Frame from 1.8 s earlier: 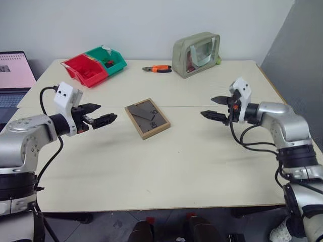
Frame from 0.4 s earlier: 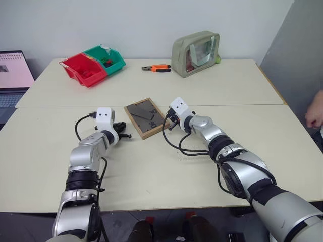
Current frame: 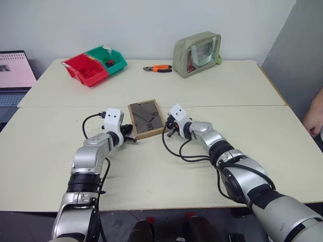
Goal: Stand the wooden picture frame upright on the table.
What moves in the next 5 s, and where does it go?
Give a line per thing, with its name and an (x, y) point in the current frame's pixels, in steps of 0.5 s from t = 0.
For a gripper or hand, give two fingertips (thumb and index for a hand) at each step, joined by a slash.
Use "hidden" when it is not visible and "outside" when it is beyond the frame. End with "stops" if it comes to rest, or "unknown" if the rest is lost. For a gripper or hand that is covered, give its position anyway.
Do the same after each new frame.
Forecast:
wooden picture frame: (147, 119) (158, 132) (174, 141) (178, 131) (175, 132) (172, 133) (172, 133) (168, 140) (164, 152) stops
left gripper: (133, 128)/(131, 126) (142, 142)/(141, 140) (157, 165)/(154, 163) (143, 152)/(141, 149) (141, 153)/(136, 149) (143, 143)/(138, 140) (150, 138)/(148, 136) (150, 143)/(149, 142) (145, 150)/(143, 149) (138, 159)/(136, 157) (139, 158)/(136, 159)
right gripper: (165, 125)/(167, 123) (176, 137)/(178, 135) (184, 161)/(186, 159) (201, 137)/(202, 135) (202, 135)/(203, 133) (199, 128)/(201, 126) (191, 123)/(192, 121) (183, 133)/(184, 131) (180, 146)/(181, 144) (188, 144)/(190, 142) (187, 141)/(189, 139)
human hand: (312, 134)/(307, 132) outside outside outside (319, 137)/(313, 137) (318, 135)/(313, 135) outside outside outside (316, 136)/(310, 135) (313, 139)/(308, 136)

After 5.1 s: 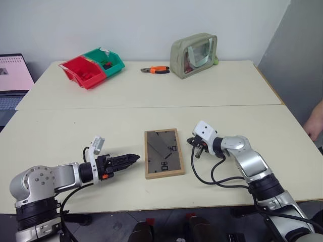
wooden picture frame: (164, 153) (164, 155) (165, 159) (164, 155) (159, 141) (155, 126) (153, 120) (159, 130) (160, 137) (164, 146) (167, 145)
left gripper: (140, 157)/(137, 159) (152, 158)/(147, 162) (162, 165)/(157, 169) (164, 164)/(160, 168) (159, 152)/(155, 155) (154, 140)/(150, 142) (152, 134)/(149, 136) (155, 141)/(152, 144) (151, 146)/(148, 149) (154, 154)/(150, 156) (154, 150)/(150, 154)
right gripper: (187, 141)/(188, 139) (180, 144)/(181, 142) (176, 144)/(178, 142) (171, 141)/(173, 137) (163, 137)/(165, 126) (154, 132)/(157, 114) (144, 129)/(154, 107) (168, 143)/(169, 119) (189, 119)/(187, 131) (180, 117)/(180, 132) (172, 123)/(175, 127)
human hand: (312, 140)/(307, 136) outside outside outside outside (321, 147)/(317, 144) outside outside outside (314, 140)/(309, 137) (313, 140)/(308, 136)

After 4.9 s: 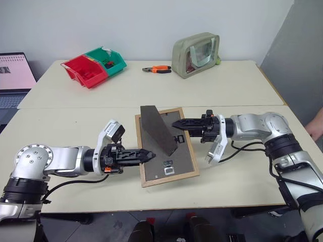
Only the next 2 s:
wooden picture frame: (166, 147) (169, 138) (153, 111) (148, 114) (146, 115)
left gripper: (156, 155)/(152, 157) (145, 131)/(141, 139) (120, 120)/(114, 120) (124, 128)/(107, 125) (128, 134)/(107, 129)
right gripper: (172, 125)/(174, 128) (176, 118)/(178, 123) (163, 110)/(163, 114) (153, 125)/(155, 125) (149, 133)/(153, 128)

